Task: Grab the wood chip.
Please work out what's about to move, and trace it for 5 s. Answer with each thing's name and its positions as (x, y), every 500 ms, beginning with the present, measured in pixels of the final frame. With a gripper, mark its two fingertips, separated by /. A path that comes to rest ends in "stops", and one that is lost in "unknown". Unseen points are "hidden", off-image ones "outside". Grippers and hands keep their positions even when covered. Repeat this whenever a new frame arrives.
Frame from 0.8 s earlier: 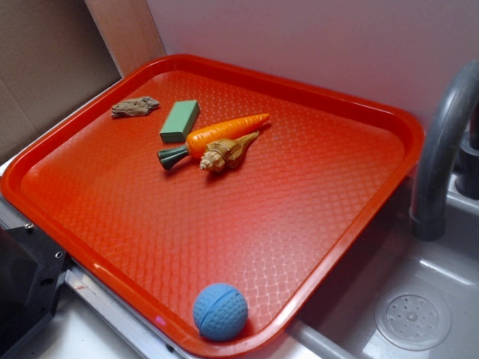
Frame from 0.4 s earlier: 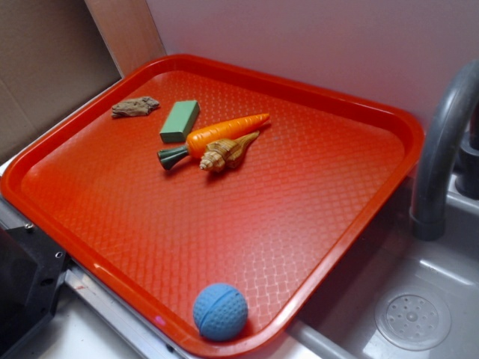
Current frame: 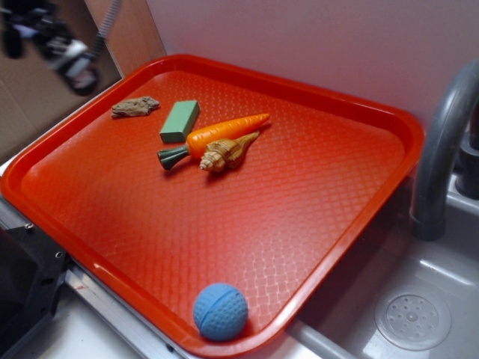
brown wood chip: (135, 107) (135, 107) (135, 107) (133, 107) (132, 107) (134, 106) (134, 106) (134, 107) (134, 108) (133, 108) (129, 133)
robot's right gripper: (73, 52)/(98, 76) (146, 75)/(159, 103) (161, 87)/(165, 116) (158, 80)/(163, 111) (139, 88)/(145, 121) (119, 101)/(124, 133) (119, 101)/(124, 134) (123, 108)/(126, 132) (125, 114)/(127, 129) (127, 117)/(129, 131) (144, 105)/(145, 116)

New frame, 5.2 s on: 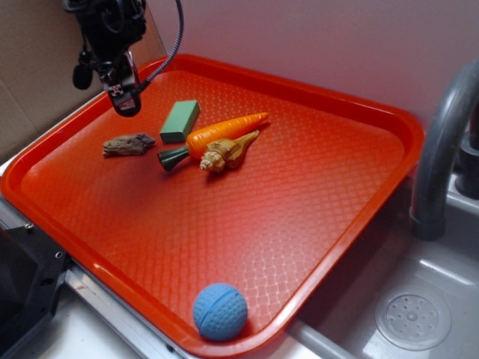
brown wood chip: (128, 145) (128, 145) (128, 145) (128, 145) (128, 145) (129, 146) (130, 146) (131, 147) (131, 147) (121, 110) (106, 45)
robot's right gripper: (147, 93)/(149, 102) (149, 86)/(150, 95) (144, 94)/(145, 113) (140, 108)/(140, 144) (142, 119)/(141, 156) (146, 126)/(143, 163) (146, 140)/(143, 163) (146, 143)/(144, 163) (146, 143)/(145, 163) (136, 108)/(144, 126) (123, 34)/(140, 45)

